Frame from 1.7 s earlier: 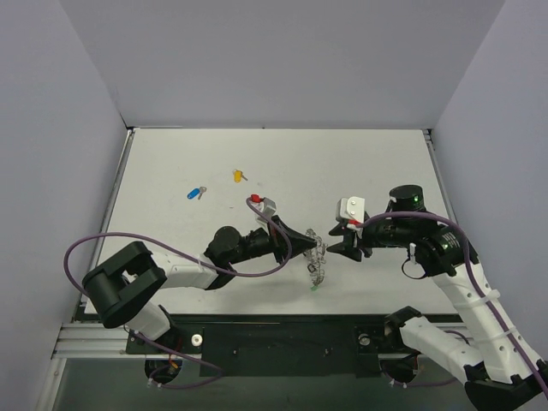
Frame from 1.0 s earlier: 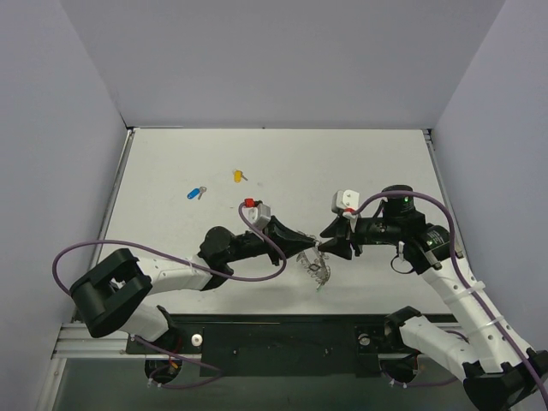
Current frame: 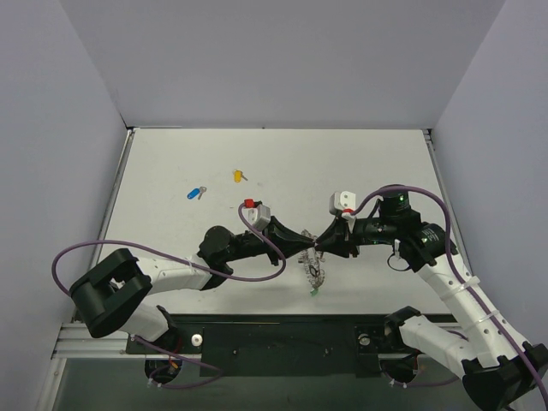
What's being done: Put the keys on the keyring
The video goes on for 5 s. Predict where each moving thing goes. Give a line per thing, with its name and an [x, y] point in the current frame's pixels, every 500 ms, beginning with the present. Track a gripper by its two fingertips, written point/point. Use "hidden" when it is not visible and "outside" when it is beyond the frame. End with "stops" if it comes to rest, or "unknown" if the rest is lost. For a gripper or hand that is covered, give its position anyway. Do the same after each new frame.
large metal keyring with attached keys: [313, 259] [312, 259] [313, 258] [318, 258] [336, 259] [331, 259] [331, 259] [329, 259] [327, 260] [325, 263] [318, 260]
robot's left gripper: [314, 242]/[314, 242] [313, 241]/[313, 241] [313, 241]/[313, 241] [311, 220]/[314, 242] [320, 222]/[322, 238] [328, 231]/[330, 240] [330, 236]/[332, 242] [331, 239]/[332, 242] [332, 241]/[332, 241] [328, 247]/[328, 247] [321, 245]/[321, 245]
robot's right gripper: [315, 246]/[316, 240] [316, 246]/[316, 241] [315, 244]/[316, 241] [325, 244]/[325, 241] [344, 244]/[345, 242] [339, 244]/[340, 241] [337, 243]/[338, 240] [335, 243]/[335, 240] [334, 243]/[335, 241] [337, 250]/[337, 238] [338, 258]/[334, 242]

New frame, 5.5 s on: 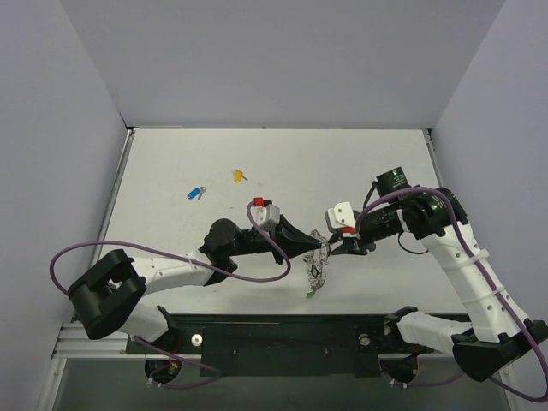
large metal keyring with attached keys: [317, 259] [319, 260] [312, 259] [309, 254] [309, 252] [314, 244] [310, 197] [257, 218] [207, 245] [195, 246] [190, 238]
robot's left gripper: [321, 244]/[321, 244] [321, 244]/[321, 244] [316, 241]/[316, 241] [312, 236]/[312, 236] [311, 234]/[311, 234] [317, 220]/[317, 220] [310, 180]/[310, 180] [249, 206]/[249, 206] [205, 218]/[205, 218] [184, 219]/[184, 219] [162, 195]/[183, 188]
robot's right gripper: [331, 252]/[328, 243] [326, 244]/[325, 241] [322, 247]/[321, 244] [316, 244]/[316, 241] [323, 257]/[322, 245] [344, 228]/[355, 216] [354, 241]/[366, 232] [353, 257]/[363, 248] [351, 259]/[361, 249] [351, 261]/[361, 251] [357, 258]/[370, 248]

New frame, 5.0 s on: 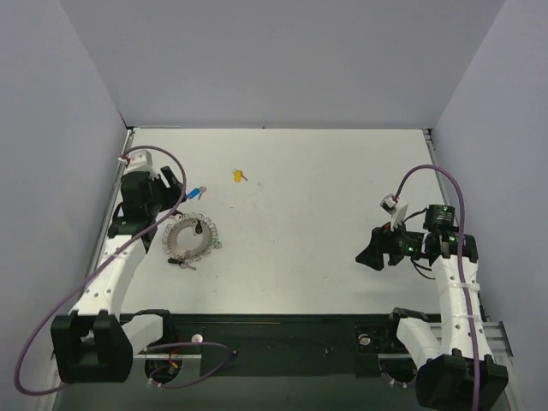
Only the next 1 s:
robot's left gripper: [162, 195]/[183, 187] [171, 206]/[193, 204] [172, 213]/[196, 215]
robot's right gripper: [357, 258]/[370, 248] [385, 211]/[413, 213] [392, 203]/[420, 213]

